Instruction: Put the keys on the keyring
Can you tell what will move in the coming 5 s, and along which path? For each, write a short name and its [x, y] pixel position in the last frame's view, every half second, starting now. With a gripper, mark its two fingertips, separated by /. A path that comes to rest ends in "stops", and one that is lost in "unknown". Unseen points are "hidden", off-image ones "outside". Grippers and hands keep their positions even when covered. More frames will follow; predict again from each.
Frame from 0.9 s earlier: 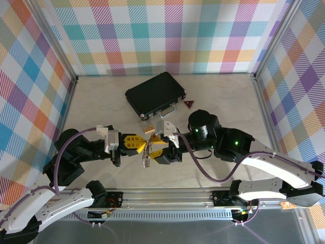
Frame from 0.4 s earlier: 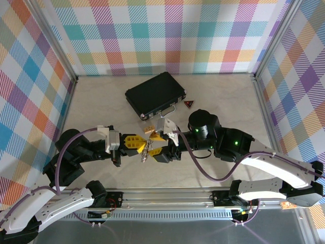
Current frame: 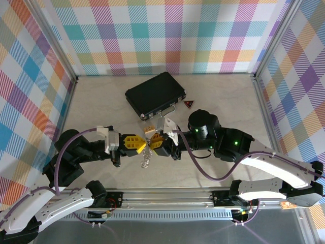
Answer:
large metal keyring plate: [146, 155] [151, 154] [154, 156] [153, 156] [150, 152] [156, 145] [160, 139] [168, 125] [167, 124] [165, 135] [169, 143]
key with black tag: [150, 144] [151, 144] [151, 145] [152, 144] [154, 145] [157, 137] [162, 126] [170, 119] [167, 119] [165, 127] [175, 138]
robot's left gripper: [147, 142]/[147, 142] [146, 143]/[146, 143] [148, 144]/[148, 144] [148, 145]/[148, 145] [148, 144]/[148, 145] [150, 137]/[153, 153] [142, 128]/[151, 150] [136, 124]/[150, 140] [135, 124]/[151, 136] [136, 123]/[153, 133] [138, 122]/[154, 132]
robot's right gripper: [149, 146]/[150, 143] [152, 145]/[152, 145] [153, 146]/[153, 146] [156, 143]/[156, 143] [159, 141]/[159, 141] [158, 133]/[158, 133] [165, 122]/[165, 122] [173, 117]/[173, 117] [170, 117]/[170, 117] [169, 126]/[169, 126] [177, 143]/[177, 143]

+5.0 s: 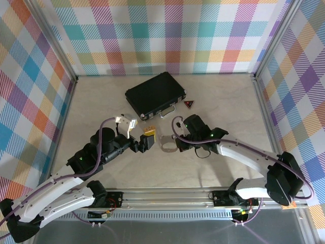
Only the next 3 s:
key with black tag: [175, 138] [177, 156] [176, 159] stops
robot's left gripper: [138, 122]/[154, 132] [139, 123]/[156, 131] [134, 119]/[153, 122] [108, 117]/[127, 115] [99, 124]/[118, 121] [98, 123]/[116, 120] [99, 121]/[116, 119]
robot's right gripper: [177, 143]/[177, 143] [183, 155]/[183, 155] [181, 153]/[193, 151] [205, 131]/[224, 130] [220, 125]/[240, 128] [218, 122]/[236, 124] [217, 117]/[234, 118]

